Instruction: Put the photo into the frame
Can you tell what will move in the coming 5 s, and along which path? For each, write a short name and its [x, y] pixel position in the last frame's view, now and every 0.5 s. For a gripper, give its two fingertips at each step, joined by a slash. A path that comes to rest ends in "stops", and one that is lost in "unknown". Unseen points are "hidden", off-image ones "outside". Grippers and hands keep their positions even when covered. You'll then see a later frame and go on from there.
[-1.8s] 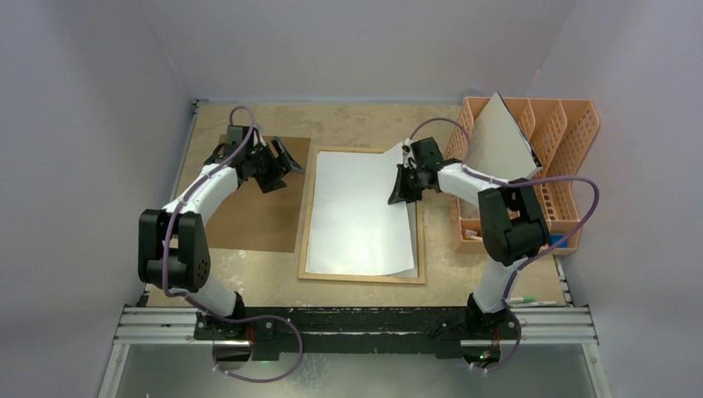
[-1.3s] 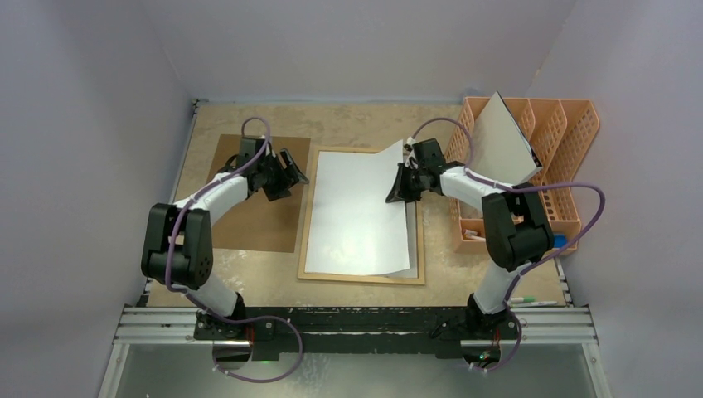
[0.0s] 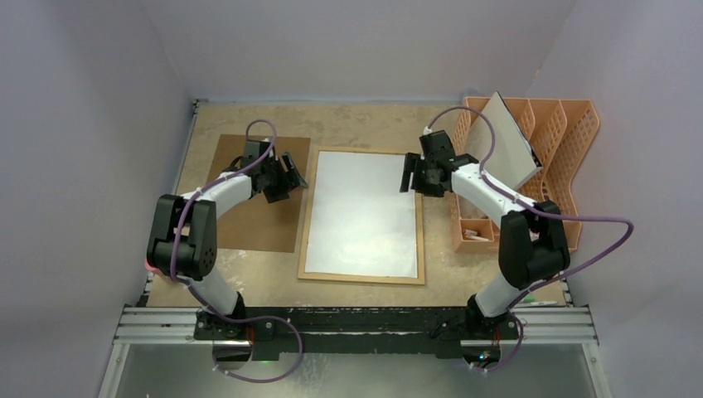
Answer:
robot's left gripper: [289, 195]/[307, 185] [295, 200]/[312, 191] [274, 180]/[294, 172] [218, 157]/[243, 146] [207, 183]/[230, 169] [201, 191]/[223, 177] [203, 194]/[221, 180] [205, 194]/[219, 180] [201, 195]/[216, 181] [205, 196]/[220, 182] [217, 194]/[232, 180]
robot's right gripper: [402, 189]/[423, 193] [405, 193]/[431, 198] [379, 182]/[403, 184] [295, 172]/[314, 178] [274, 201]/[292, 206] [282, 204]/[301, 210] [282, 203]/[302, 210] [281, 203]/[299, 211] [279, 203]/[293, 210] [271, 179]/[282, 187] [291, 176]/[305, 184]

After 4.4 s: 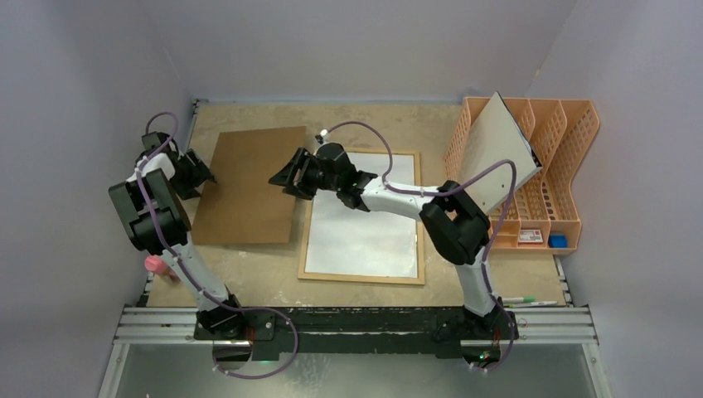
white photo sheet: [364, 213] [367, 214] [370, 215] [374, 215] [378, 215] [381, 215] [381, 215] [385, 215] [393, 214] stops
wooden picture frame: [364, 213] [367, 214] [370, 215] [374, 215] [378, 215] [381, 215] [381, 215] [385, 215] [393, 214] stops
brown backing board: [252, 185] [258, 186] [265, 187] [269, 188] [268, 187] [267, 186] [268, 184] [277, 181] [287, 184] [286, 189] [282, 190]
robot's left gripper: [202, 195]/[217, 182] [218, 193]/[232, 180] [215, 194]/[231, 179] [214, 195]/[231, 180] [213, 195]/[230, 180] [217, 196]/[229, 184] [216, 193]/[228, 182] [239, 193]/[251, 183] [235, 194]/[251, 181] [226, 190]/[243, 177] [253, 208]/[268, 195]
robot's right gripper: [270, 181]/[282, 190] [293, 179]/[306, 187] [285, 197]/[303, 203] [299, 197]/[320, 203] [297, 199]/[318, 206] [294, 199]/[311, 207] [293, 192]/[308, 201] [301, 179]/[313, 189] [311, 172]/[327, 181] [304, 189]/[322, 194] [303, 188]/[322, 192]

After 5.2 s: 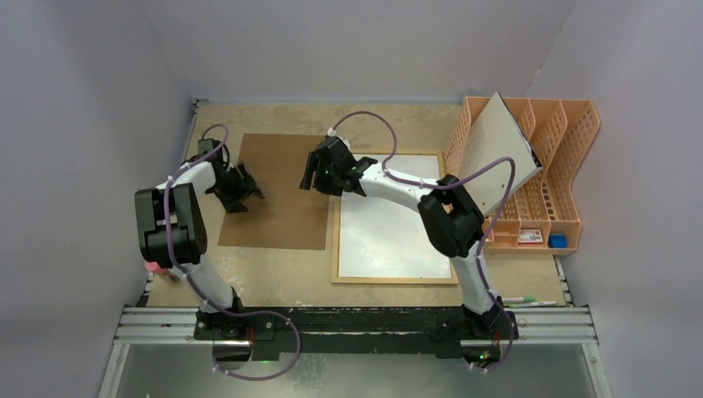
robot's left gripper: [245, 209]/[261, 197] [237, 205]/[256, 193] [209, 175]/[231, 159] [214, 187]/[231, 171] [221, 186]/[234, 171] [221, 186]/[234, 172] [230, 187]/[242, 173] [217, 194]/[236, 178] [216, 197]/[238, 185] [220, 199]/[239, 189] [222, 198]/[239, 190]
robot's right gripper: [303, 185]/[322, 190] [305, 188]/[324, 192] [307, 193]/[326, 200] [306, 191]/[324, 199] [301, 188]/[317, 197] [302, 186]/[316, 196] [295, 168]/[308, 178] [307, 183]/[328, 190] [309, 195]/[332, 200] [299, 199]/[321, 205] [299, 199]/[315, 208]

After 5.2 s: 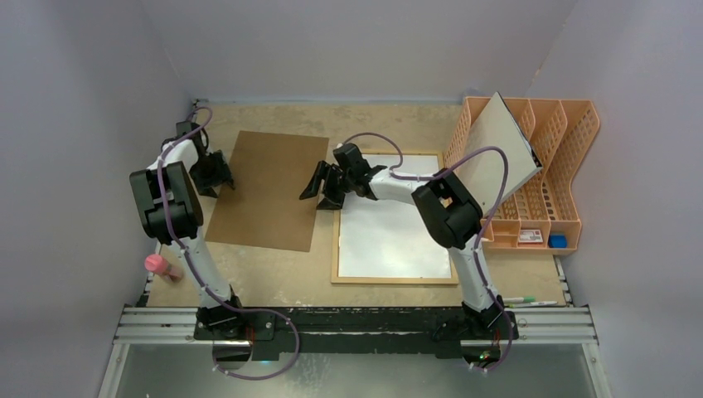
brown backing board: [270, 189] [287, 181] stops
robot's left gripper: [223, 198]/[238, 190] [239, 193]/[252, 185] [237, 191]/[252, 182] [241, 192]/[256, 183] [255, 194]/[270, 186] [239, 197]/[254, 191] [228, 173]/[252, 163] [217, 180]/[240, 168] [223, 187]/[243, 175] [221, 214]/[242, 200] [227, 219]/[243, 207]
robot's right gripper: [300, 198]/[315, 206] [294, 174]/[307, 183] [305, 175]/[322, 182] [306, 184]/[324, 189] [306, 188]/[325, 192] [296, 196]/[315, 197] [298, 190]/[321, 193] [303, 189]/[327, 193] [308, 197]/[332, 202] [307, 213]/[331, 219] [306, 218]/[328, 225]

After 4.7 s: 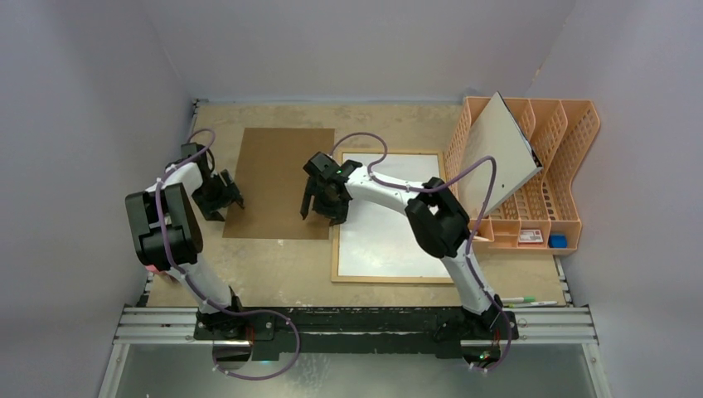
brown backing board: [282, 183] [282, 183] [281, 180] [290, 176] [293, 176] [293, 176] [293, 175] [291, 173] [286, 170] [289, 168] [296, 168]
robot's left gripper: [224, 219]/[243, 206] [227, 218]/[242, 207] [226, 218]/[242, 207] [247, 226]/[261, 214] [251, 233]/[267, 220] [242, 225]/[262, 210] [251, 217]/[266, 204] [253, 216]/[267, 203] [249, 214]/[263, 202] [249, 213]/[263, 201] [254, 210]/[267, 198]
robot's right gripper: [305, 219]/[329, 225] [307, 218]/[326, 226] [307, 211]/[324, 220] [307, 185]/[320, 194] [330, 175]/[350, 184] [342, 185]/[365, 187] [336, 186]/[353, 187] [336, 179]/[344, 180] [331, 176]/[337, 177] [328, 177]/[335, 183] [322, 191]/[327, 196]

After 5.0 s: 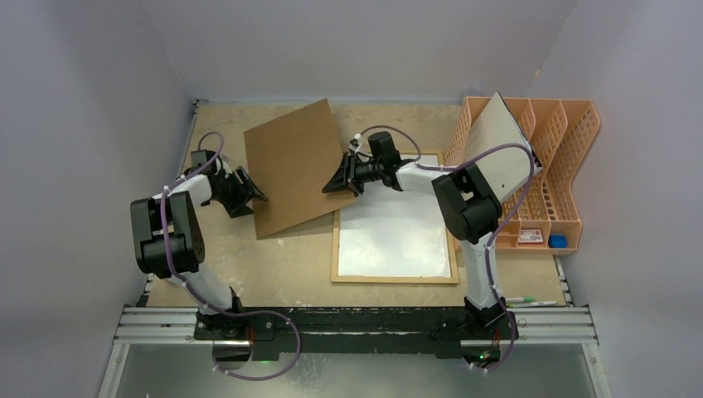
white photo sheet: [393, 214] [393, 214] [393, 214] [393, 214] [393, 214] [393, 214] [362, 209] [342, 209] stops
wooden picture frame: [393, 214] [393, 214] [393, 214] [393, 214] [393, 214] [393, 214] [362, 209] [342, 209] stops
brown backing board: [297, 168] [297, 148] [351, 88] [408, 53] [428, 62] [431, 69] [413, 78] [396, 84] [370, 92] [330, 89] [312, 81]
robot's left gripper: [254, 210]/[267, 198] [244, 204]/[262, 186] [254, 199]/[272, 187] [312, 211]/[326, 206] [328, 205]/[339, 203] [331, 204]/[340, 203] [314, 199]/[321, 199] [283, 200]/[293, 199] [254, 176]/[280, 168] [247, 122]/[272, 110] [268, 87]/[273, 81]
robot's right gripper: [323, 191]/[327, 195] [325, 173]/[325, 173] [351, 123]/[351, 123] [397, 114]/[397, 114] [406, 127]/[406, 127] [405, 128]/[405, 128] [398, 130]/[398, 130] [388, 135]/[388, 135] [375, 139]/[375, 139] [352, 142]/[352, 142] [350, 140]/[350, 140]

